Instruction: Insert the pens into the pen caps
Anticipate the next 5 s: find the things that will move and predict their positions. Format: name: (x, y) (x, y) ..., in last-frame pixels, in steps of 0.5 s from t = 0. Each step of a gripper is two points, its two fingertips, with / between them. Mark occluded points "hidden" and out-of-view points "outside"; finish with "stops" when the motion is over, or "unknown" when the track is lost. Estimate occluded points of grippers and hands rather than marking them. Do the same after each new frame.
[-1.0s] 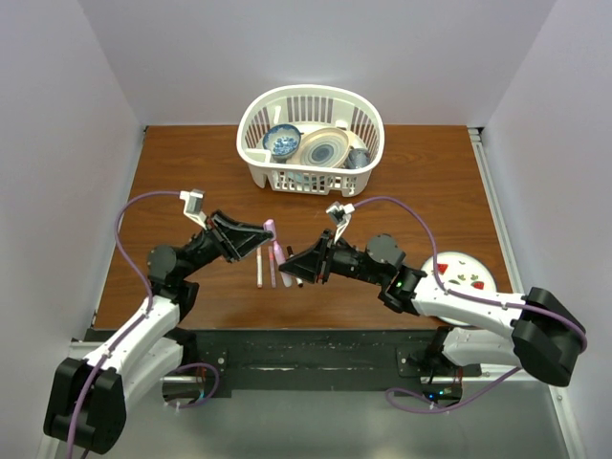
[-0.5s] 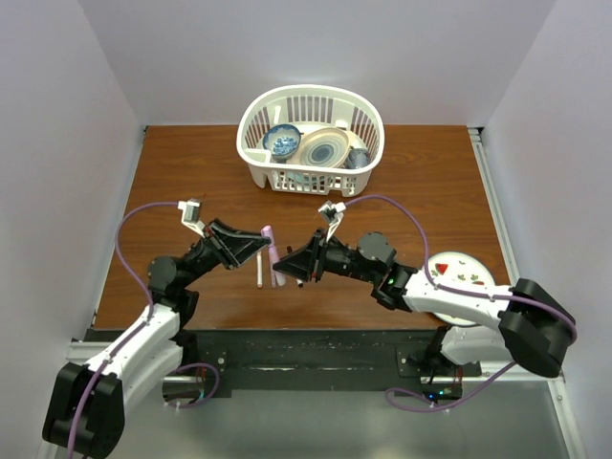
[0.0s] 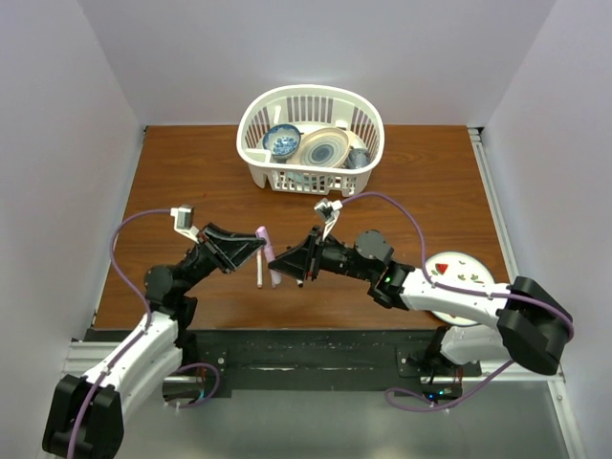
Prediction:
pink highlighter pen: (269, 255) (271, 240) (275, 229) (283, 222) (289, 218) (292, 224) (294, 237) (296, 250) (297, 255) (305, 257) (308, 257)
robot's left gripper: (265, 238)/(265, 240) (268, 243)/(266, 253) (268, 238)/(268, 252) (279, 226)/(284, 239) (292, 227)/(299, 237) (302, 231)/(304, 234) (300, 237)/(302, 241) (303, 267)/(303, 273) (302, 271)/(302, 277) (312, 272)/(312, 277) (314, 272)/(313, 277)
robot's right gripper: (270, 262)/(272, 259) (270, 248)/(272, 245) (275, 237)/(277, 234) (283, 229)/(286, 226) (286, 226)/(289, 224) (290, 225)/(295, 223) (292, 240)/(311, 223) (292, 231)/(312, 205) (278, 242)/(282, 235) (285, 248)/(288, 242) (291, 250)/(294, 244)

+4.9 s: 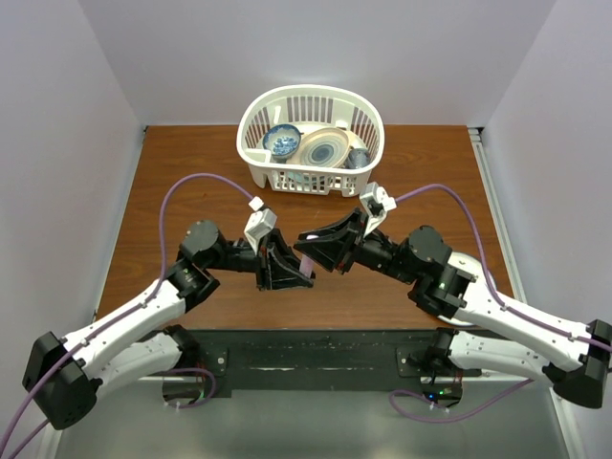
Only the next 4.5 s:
pink highlighter pen: (308, 257) (305, 254) (301, 248) (303, 253) (311, 263) (318, 270) (318, 266) stops
robot's left gripper: (314, 273)/(313, 278) (312, 268)/(311, 273) (305, 258)/(304, 263) (291, 226)/(293, 247) (263, 221)/(282, 248) (247, 228)/(272, 245) (238, 228)/(266, 242) (237, 228)/(264, 247) stops
robot's right gripper: (291, 251)/(294, 245) (287, 248)/(290, 242) (285, 245)/(288, 239) (302, 240)/(307, 236) (326, 221)/(331, 219) (312, 259)/(317, 258) (308, 247)/(334, 243) (350, 231)/(380, 225) (361, 240)/(389, 235) (354, 243)/(383, 238)

